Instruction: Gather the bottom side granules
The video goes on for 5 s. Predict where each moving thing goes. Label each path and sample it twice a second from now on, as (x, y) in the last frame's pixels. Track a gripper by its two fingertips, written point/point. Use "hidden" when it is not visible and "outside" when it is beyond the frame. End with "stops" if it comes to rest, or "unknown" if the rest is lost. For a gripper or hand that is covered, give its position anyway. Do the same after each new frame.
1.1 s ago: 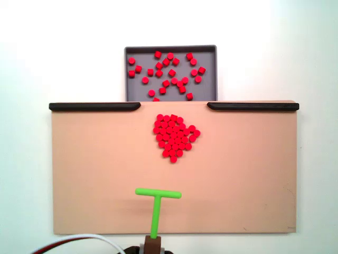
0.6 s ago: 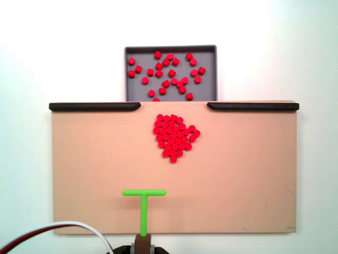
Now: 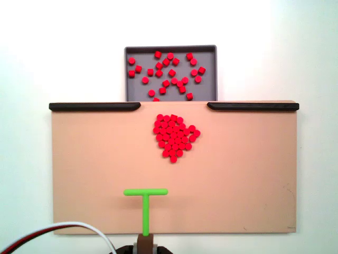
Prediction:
green T-shaped pusher with brown handle: (146, 222) (145, 222) (150, 222) (155, 222) (161, 218) (168, 210) (175, 202) (175, 199) (175, 197) (174, 188) (173, 178)
black robot gripper: (135, 244)/(156, 246) (135, 244)/(155, 246) (140, 244)/(160, 245) (144, 243)/(165, 244) (151, 240)/(172, 241) (159, 230)/(178, 231) (166, 221)/(184, 221) (166, 217)/(184, 218) (166, 215)/(184, 216) (165, 205)/(183, 206) (164, 195)/(182, 196)

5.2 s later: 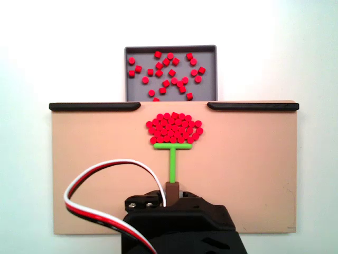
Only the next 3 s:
green T-shaped pusher with brown handle: (173, 173) (172, 170) (172, 166) (169, 185) (165, 205) (166, 208) (167, 208)
black robot gripper: (163, 190)/(182, 192) (163, 187)/(181, 188) (162, 184)/(181, 185) (158, 204)/(178, 206) (154, 225)/(175, 226) (155, 229)/(176, 230) (156, 229)/(177, 230)

